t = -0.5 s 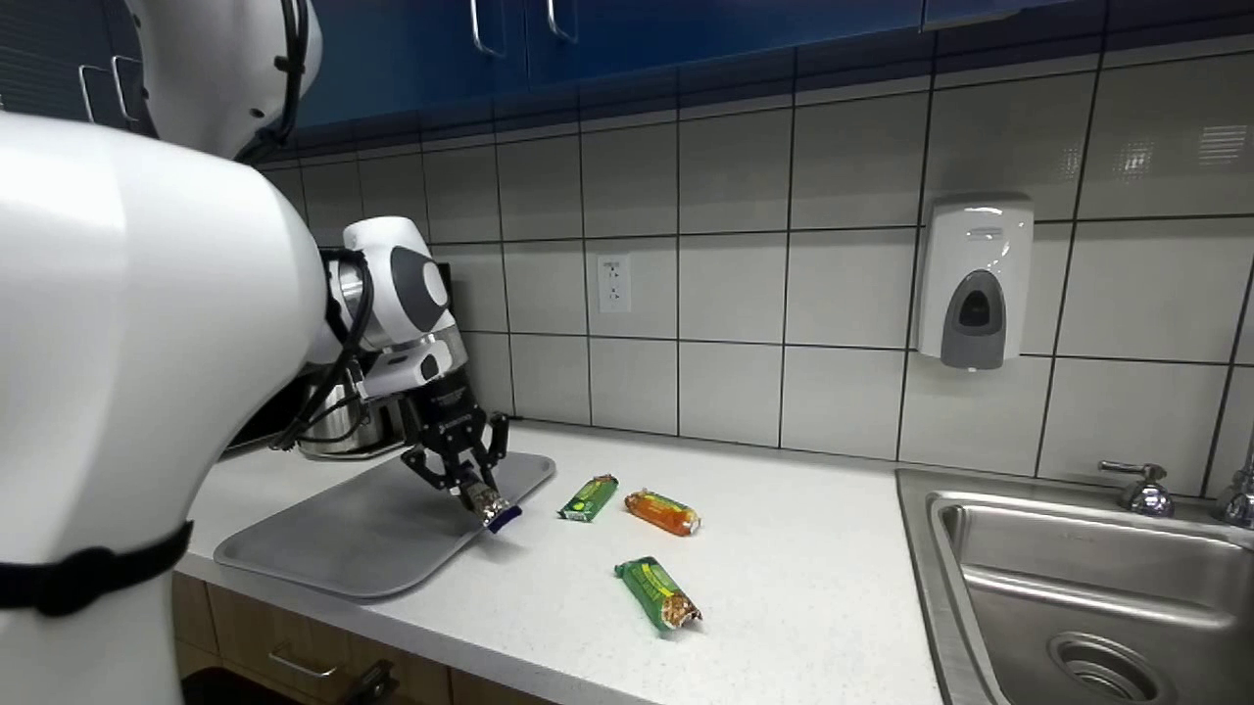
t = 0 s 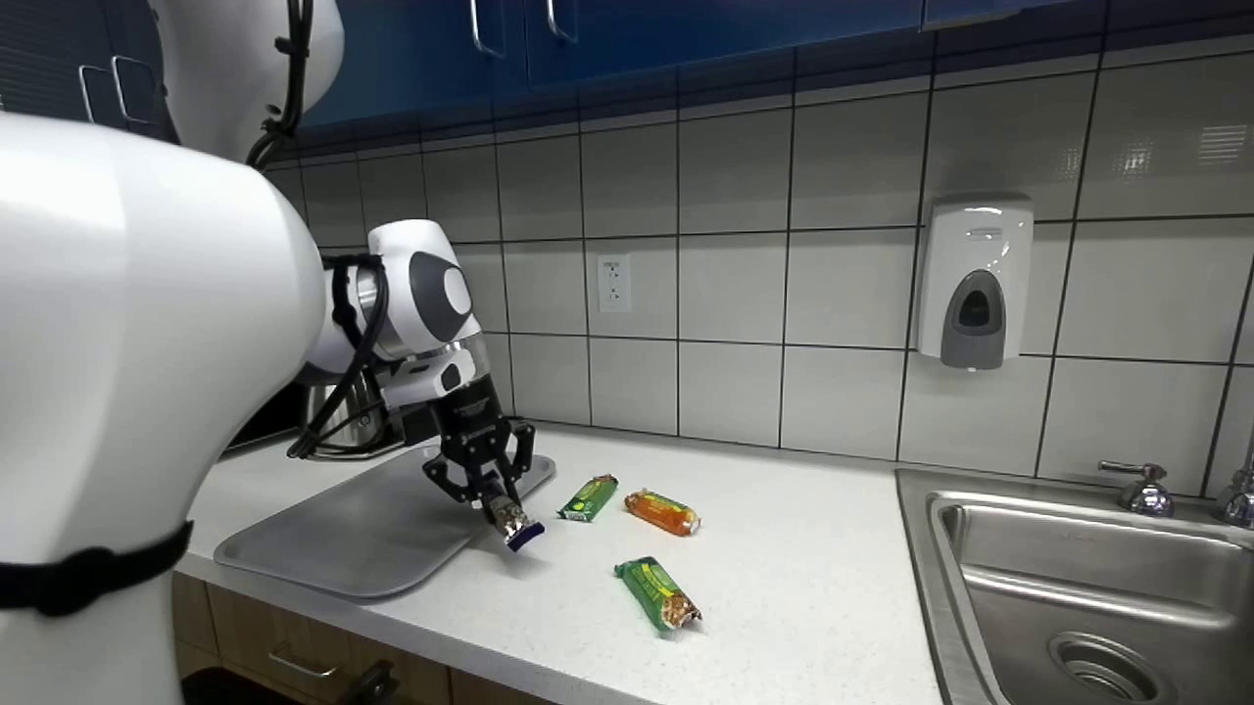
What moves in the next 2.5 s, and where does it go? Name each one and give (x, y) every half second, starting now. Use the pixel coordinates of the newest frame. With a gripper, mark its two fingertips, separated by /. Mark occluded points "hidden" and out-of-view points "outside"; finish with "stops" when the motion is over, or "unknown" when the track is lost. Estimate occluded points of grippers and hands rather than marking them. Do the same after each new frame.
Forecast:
dark blue wrapped snack bar: (509, 517) (520, 543) (521, 562) (520, 579) stops
gripper: (494, 519)/(516, 507) (505, 542)/(528, 530) (507, 561)/(532, 549) (504, 576)/(531, 563) (482, 578)/(546, 550) (479, 569)/(552, 537)

